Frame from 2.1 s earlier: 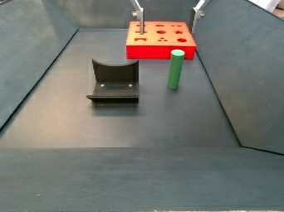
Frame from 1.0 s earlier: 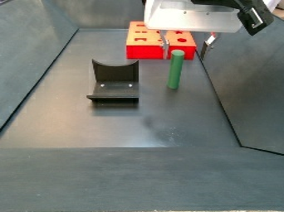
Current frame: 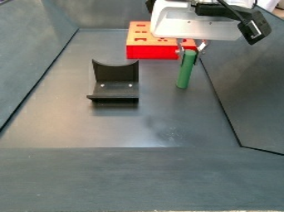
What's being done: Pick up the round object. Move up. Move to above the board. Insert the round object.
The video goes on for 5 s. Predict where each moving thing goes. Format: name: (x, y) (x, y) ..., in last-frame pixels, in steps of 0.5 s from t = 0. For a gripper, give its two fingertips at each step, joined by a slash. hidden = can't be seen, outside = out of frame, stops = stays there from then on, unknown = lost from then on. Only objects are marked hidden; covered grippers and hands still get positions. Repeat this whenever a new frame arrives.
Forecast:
green cylinder: (186, 69) (187, 68) (185, 61) (185, 46) (190, 23) (195, 4) (192, 2) (185, 1) (178, 1) (170, 1) (166, 1)
gripper: (180, 63)/(194, 63) (180, 64)/(194, 64) (178, 55)/(190, 55) (177, 39)/(191, 39) (184, 14)/(198, 14) outside outside outside outside outside outside

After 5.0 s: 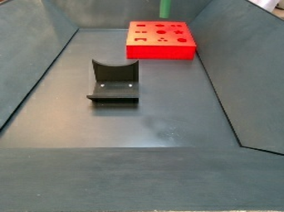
green cylinder: (166, 1) (158, 0) (159, 10) (161, 12) (162, 14) (162, 16) (163, 18) (158, 21) (154, 26) (153, 34) (154, 36)
red board with shaped holes: (161, 40) (161, 40) (161, 40) (161, 40) (161, 40) (161, 40) (162, 40) (156, 42) (152, 44) (152, 46) (153, 46)
gripper: outside outside (154, 2)/(164, 2) (155, 6)/(165, 6) (157, 7)/(167, 8) (158, 7)/(168, 7) (158, 12)/(168, 12) (153, 16)/(164, 16) (148, 21)/(159, 21) (147, 28)/(158, 29) (150, 30)/(161, 31)

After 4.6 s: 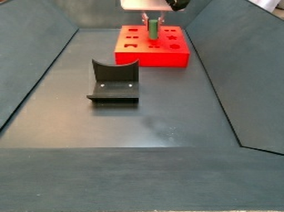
green cylinder: (153, 35) (154, 36) (155, 36) (157, 35) (157, 27) (158, 13) (156, 5) hidden hidden hidden hidden
gripper: (148, 29)/(158, 30) (150, 30)/(161, 31) (150, 31)/(160, 31) (151, 30)/(162, 30) (151, 21)/(162, 21) (151, 5)/(163, 5) outside outside outside outside outside

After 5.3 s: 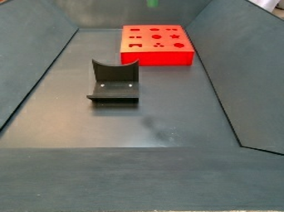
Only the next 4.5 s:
green cylinder: (153, 0) (153, 0) (154, 6) (153, 16) (156, 20) (157, 20) (157, 27) (156, 32) (156, 34) (157, 35)
gripper: outside outside outside (147, 10)/(158, 10) (150, 14)/(161, 14) (151, 14)/(162, 14) (151, 21)/(162, 20) (150, 26)/(161, 26) (149, 29)/(159, 28) (151, 30)/(162, 30)

